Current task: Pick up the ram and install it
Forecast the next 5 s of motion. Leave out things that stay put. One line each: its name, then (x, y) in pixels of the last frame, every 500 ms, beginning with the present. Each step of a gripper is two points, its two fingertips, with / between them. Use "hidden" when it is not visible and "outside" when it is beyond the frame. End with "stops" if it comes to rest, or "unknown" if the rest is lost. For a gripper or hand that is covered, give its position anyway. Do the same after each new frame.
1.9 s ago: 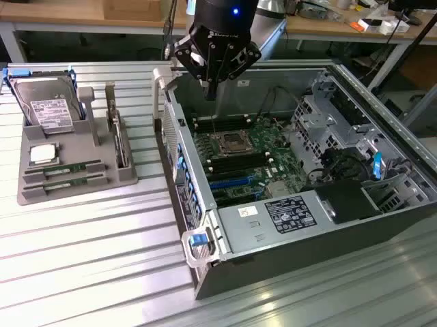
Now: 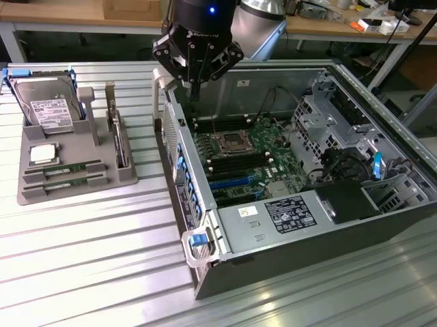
gripper: (194, 98)/(194, 98) (191, 98)/(191, 98) (185, 99)/(185, 99) (178, 99)/(178, 99) (172, 100)/(172, 100) (165, 100)/(165, 100) (160, 100)/(160, 100) (155, 101)/(155, 101) (150, 101)/(150, 101) (143, 101)/(143, 101) (136, 102)/(135, 102)

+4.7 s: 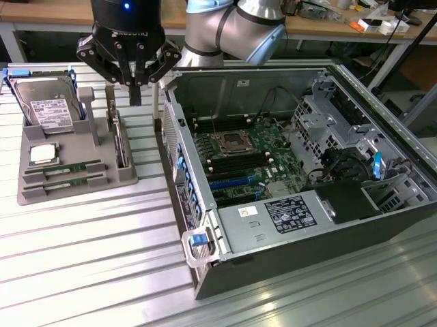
gripper: (139, 102)/(139, 102) (134, 102)/(134, 102) (129, 102)/(129, 102) (123, 103)/(123, 103) (118, 103)/(118, 103) (113, 103)/(113, 103) (109, 104)/(109, 104) (102, 104)/(102, 104) (95, 105)/(95, 105) (87, 105)/(87, 105) (79, 106)/(78, 106)

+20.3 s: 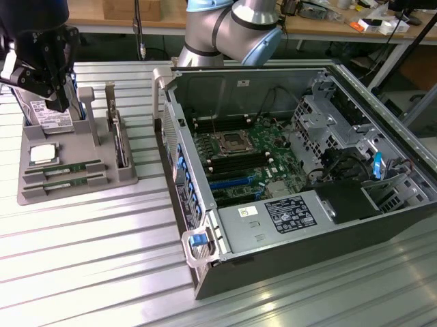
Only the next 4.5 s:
gripper: (61, 107)/(60, 108) (60, 108)/(60, 108) (60, 108)/(60, 108) (60, 108)/(60, 108) (60, 108)/(60, 108) (59, 108)/(59, 108) (60, 108)/(59, 109) (62, 100)/(56, 116) (63, 104)/(58, 119) (65, 108)/(59, 124)

